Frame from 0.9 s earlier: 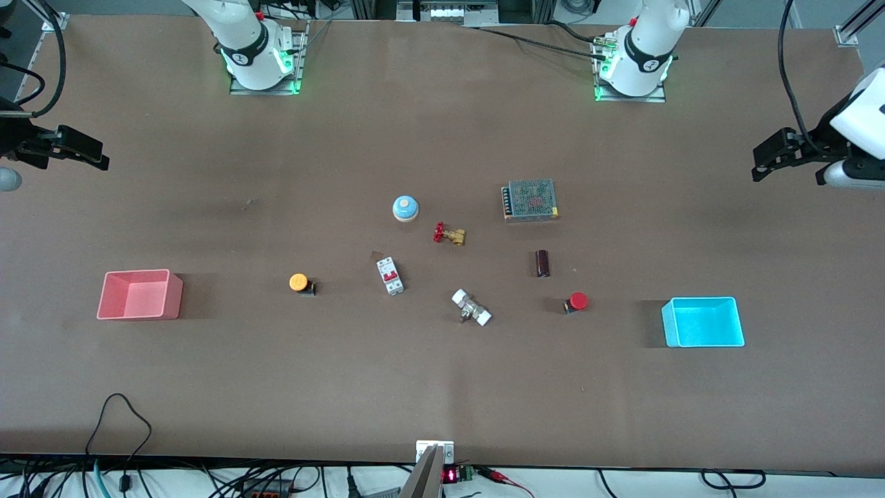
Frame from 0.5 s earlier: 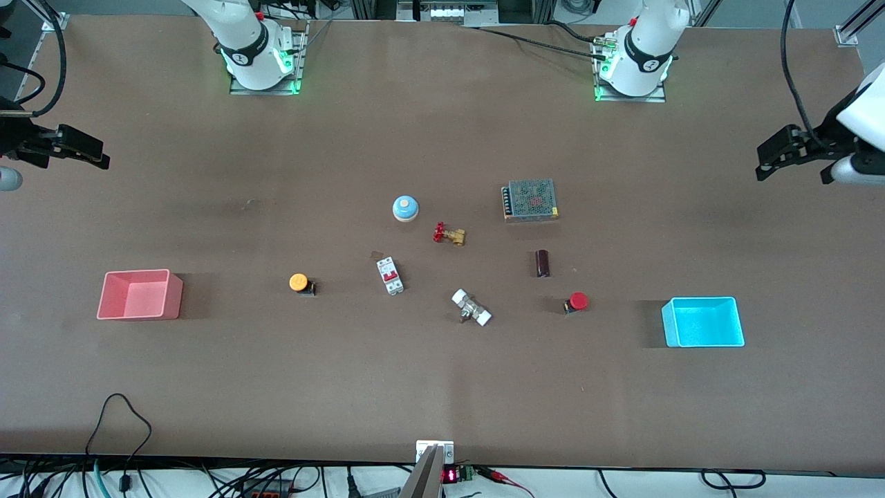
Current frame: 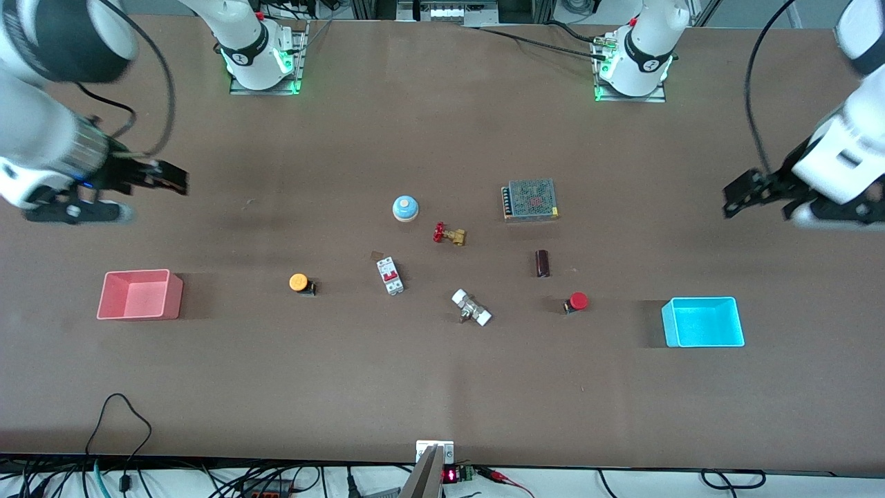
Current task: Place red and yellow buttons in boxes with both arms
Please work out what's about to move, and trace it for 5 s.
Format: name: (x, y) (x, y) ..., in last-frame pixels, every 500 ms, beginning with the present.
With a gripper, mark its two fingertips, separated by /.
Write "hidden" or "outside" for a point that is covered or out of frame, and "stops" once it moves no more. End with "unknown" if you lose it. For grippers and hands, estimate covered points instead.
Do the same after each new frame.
yellow push button: (301, 284) (301, 284) (301, 284) (301, 284) (301, 284) (301, 284) (301, 283) (294, 284) (279, 287) (190, 287) (123, 285)
red push button: (575, 302) (575, 302) (575, 302) (575, 302) (575, 302) (575, 302) (577, 303) (609, 310) (672, 321) (695, 320) (705, 318)
robot's left gripper: (725, 215)/(780, 217) (630, 272)/(675, 274) (579, 291)/(619, 289) (562, 302)/(600, 298) (563, 303)/(597, 298) (562, 301)/(589, 297) (567, 301)/(584, 298) (593, 312)/(610, 309) (661, 318)/(679, 316) (706, 316)/(724, 316) (694, 313)/(711, 313)
robot's right gripper: (133, 191)/(184, 191) (225, 241)/(269, 241) (252, 266)/(293, 266) (268, 276)/(306, 275) (278, 282)/(315, 282) (284, 288)/(315, 287) (289, 287)/(317, 286) (294, 285)/(311, 284) (278, 293)/(296, 293) (184, 292)/(202, 295) (119, 286)/(137, 286)

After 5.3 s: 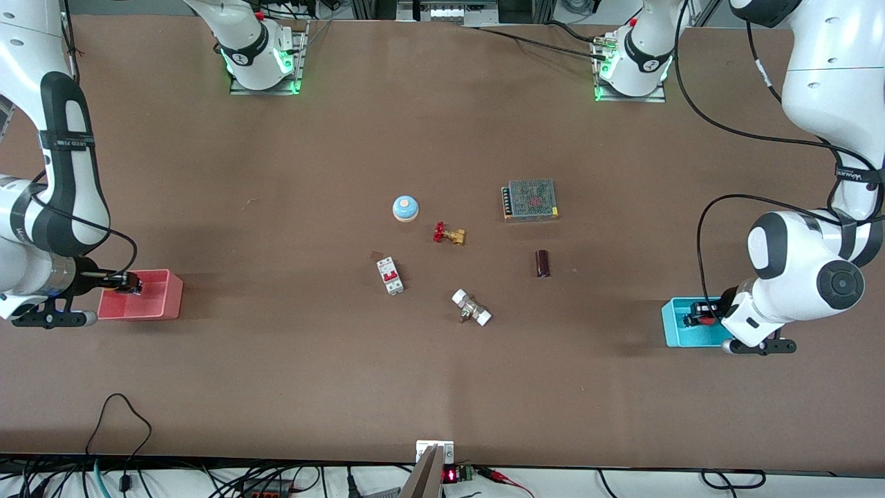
yellow push button: (115, 282) (116, 288) (125, 289) (131, 292) (136, 293) stops
robot's left gripper: (694, 315)/(710, 314) (690, 318)/(722, 317) (704, 329)/(747, 329) (735, 288)/(786, 288) (761, 232)/(822, 233) (751, 211)/(810, 213) (761, 198)/(822, 200) (762, 188)/(822, 191) (786, 188)/(847, 189) (766, 188)/(826, 189) (766, 189)/(825, 190)
robot's right gripper: (117, 282)/(135, 283) (118, 287)/(136, 287) (126, 288)/(144, 288) (129, 292)/(146, 292) (131, 293)/(148, 293) (125, 293)/(154, 293) (106, 290)/(146, 290) (85, 281)/(130, 278) (102, 252)/(150, 245) (45, 207)/(96, 205) (41, 204)/(95, 203)

